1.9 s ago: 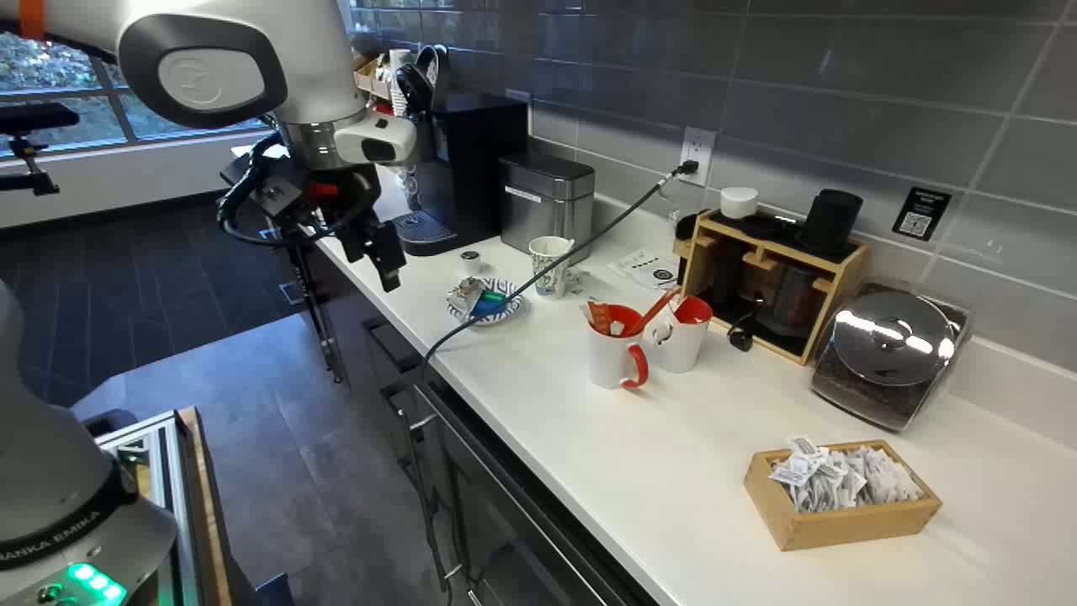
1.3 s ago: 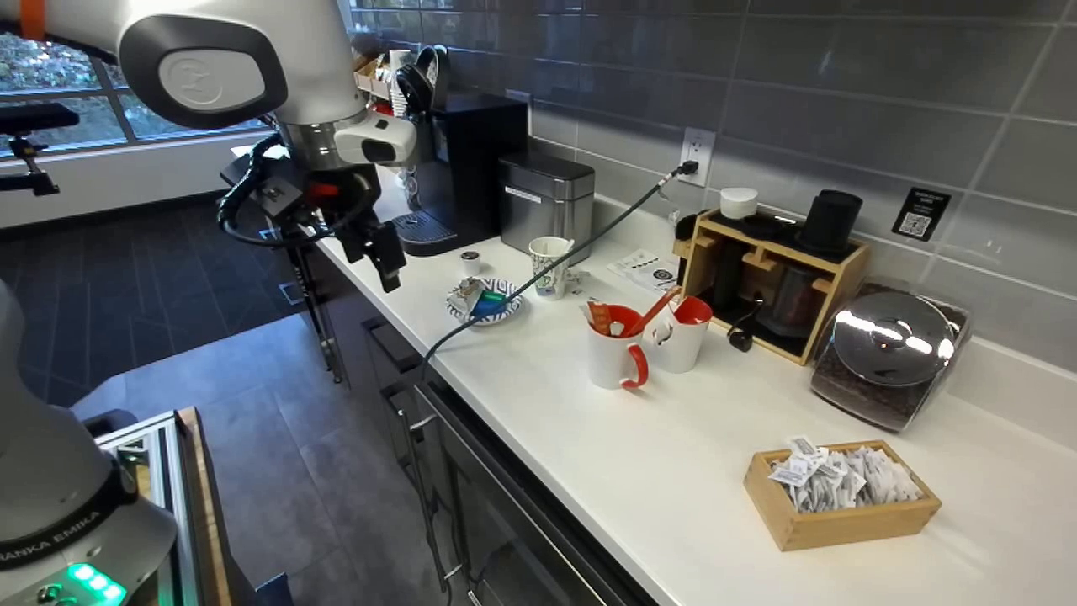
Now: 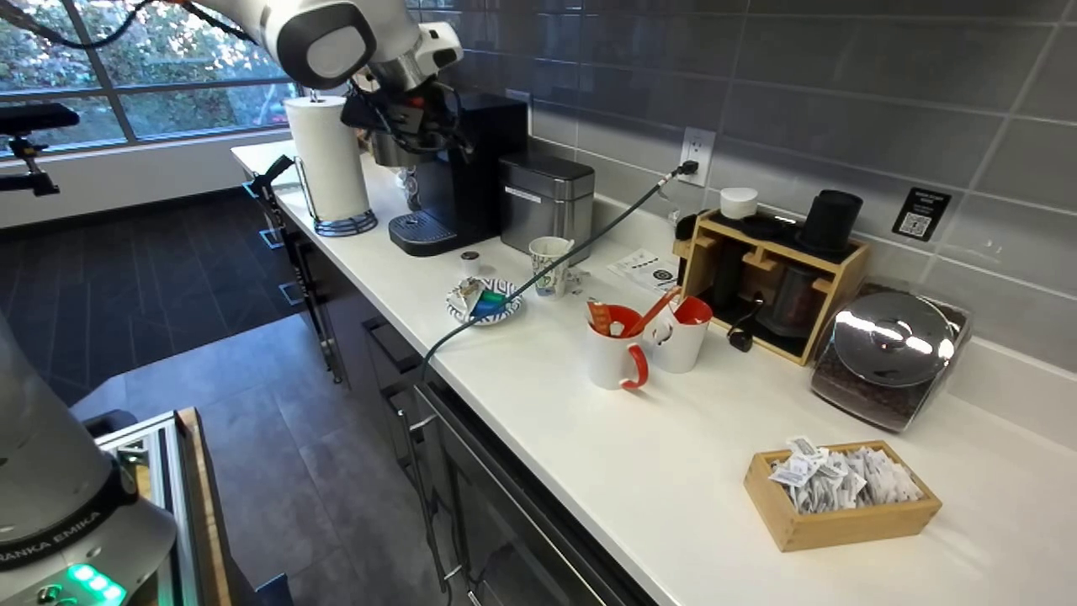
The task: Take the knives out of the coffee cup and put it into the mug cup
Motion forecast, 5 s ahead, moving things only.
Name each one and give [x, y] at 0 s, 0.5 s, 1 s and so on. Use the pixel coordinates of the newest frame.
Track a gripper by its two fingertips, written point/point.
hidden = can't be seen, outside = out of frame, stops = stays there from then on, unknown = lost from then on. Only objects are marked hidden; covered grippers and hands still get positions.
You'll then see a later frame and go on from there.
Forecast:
gripper: [469, 159]/[429, 151] [493, 179]/[453, 175] [509, 220]/[467, 214] [527, 264]/[486, 253] [529, 261]/[490, 247] [540, 262]/[503, 247] [558, 260]/[524, 243] [561, 253]/[530, 237] [556, 254]/[536, 244] [551, 249]/[549, 248] [559, 236]/[558, 235]

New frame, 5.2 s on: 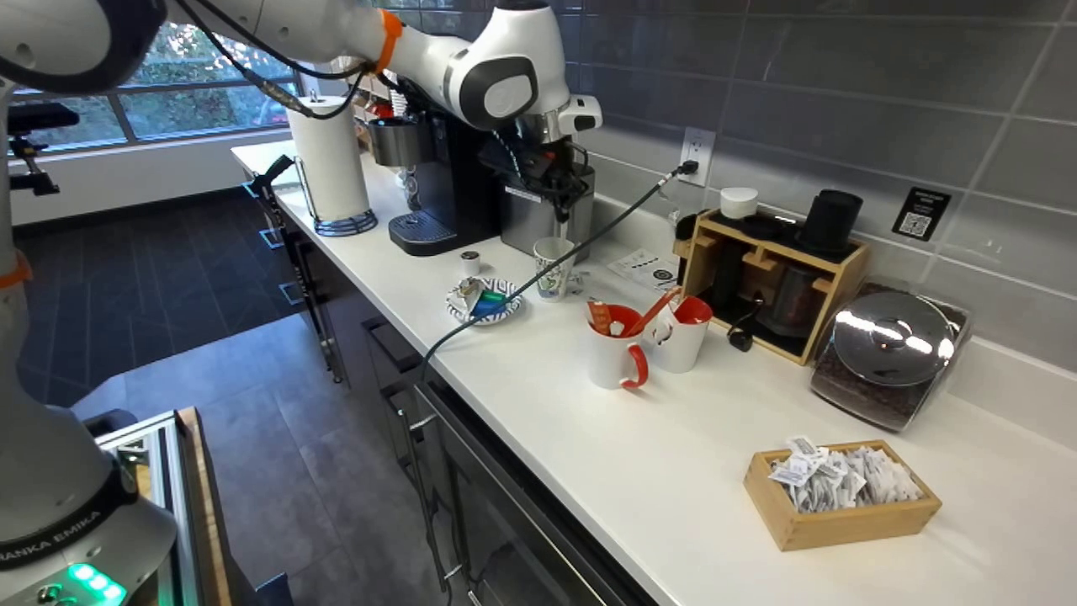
white plastic knife: [560, 241] [554, 213] [558, 217] [578, 266] [604, 282] [615, 277] [609, 299] [602, 327] stops
gripper: [565, 220]/[563, 220] [559, 172]/[558, 171] [564, 210]/[562, 210] [578, 263]/[576, 263] [610, 262]/[609, 261] [620, 242]/[619, 240] [621, 260]/[620, 259] [625, 267]/[607, 251] [593, 208]/[555, 186] [540, 202]/[504, 183] [548, 251]/[517, 230]

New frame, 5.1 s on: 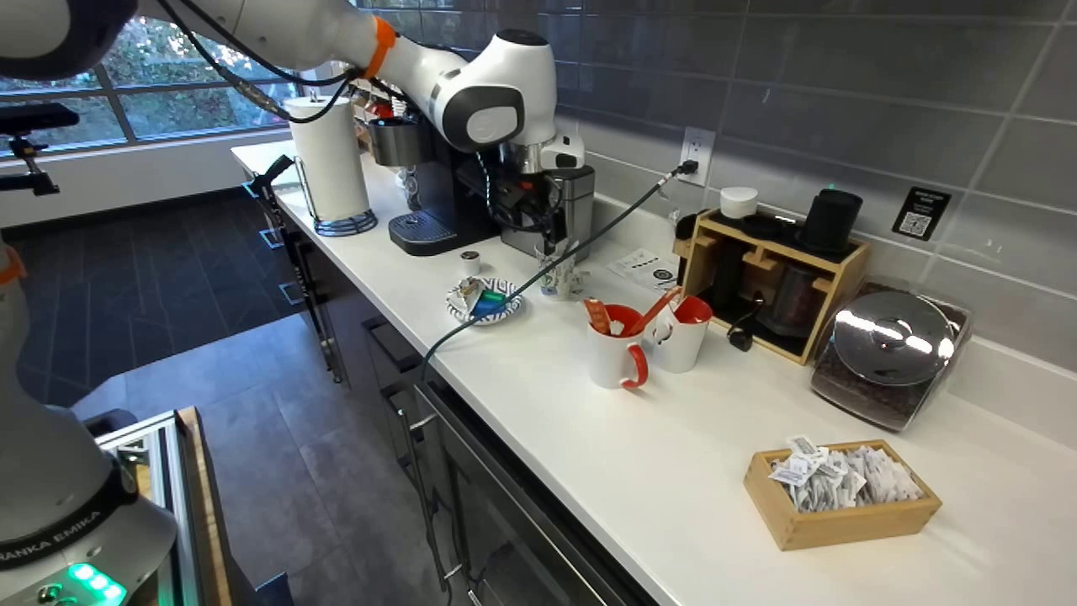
white plastic knife: [559, 264] [559, 264] [559, 264] [559, 264] [559, 264] [559, 264] [559, 264] [560, 263] [561, 259] [566, 231] [576, 245]
gripper: [549, 254]/[519, 232] [547, 255]/[517, 234] [540, 251]/[511, 229] [551, 252]/[526, 231] [553, 254]/[539, 241] [554, 248]/[552, 247] [563, 256]/[550, 241] [555, 258]/[544, 245] [550, 249]/[549, 247] [560, 209]/[559, 208] [562, 195]/[560, 194]

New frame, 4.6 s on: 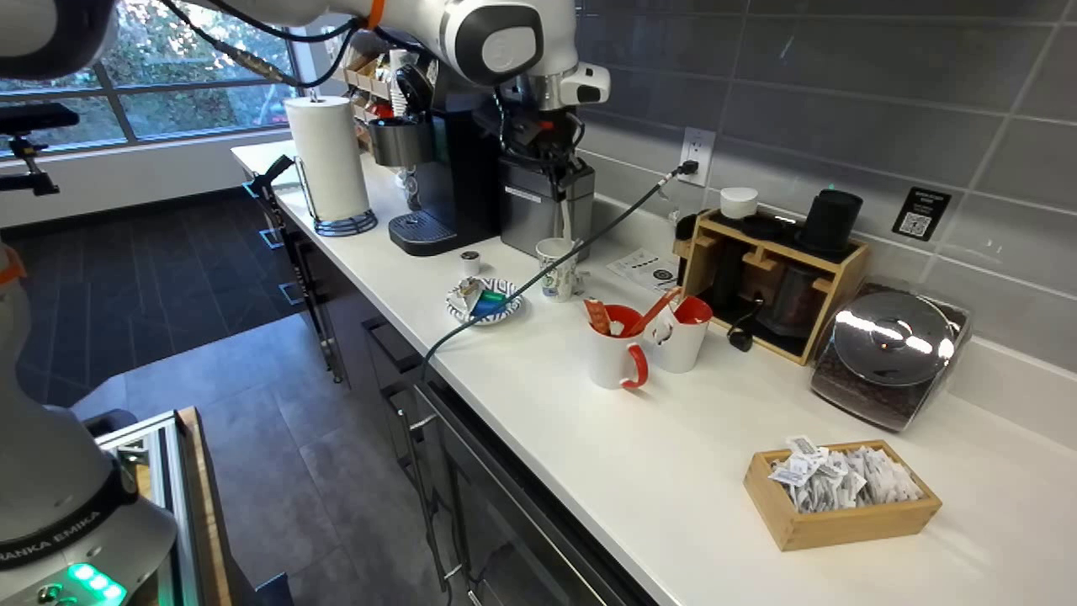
white plastic knife: [567, 226] [578, 249] [588, 273] [606, 280] [616, 277] [614, 285] [608, 300] [603, 315] stops
gripper: [561, 202]/[559, 201] [566, 201]/[564, 200] [590, 267]/[588, 266] [602, 260]/[601, 258] [621, 266]/[619, 264] [604, 254]/[602, 252] [605, 266]/[603, 264] [607, 275]/[594, 258] [601, 239]/[569, 207] [561, 203]/[528, 180] [541, 229]/[509, 208]

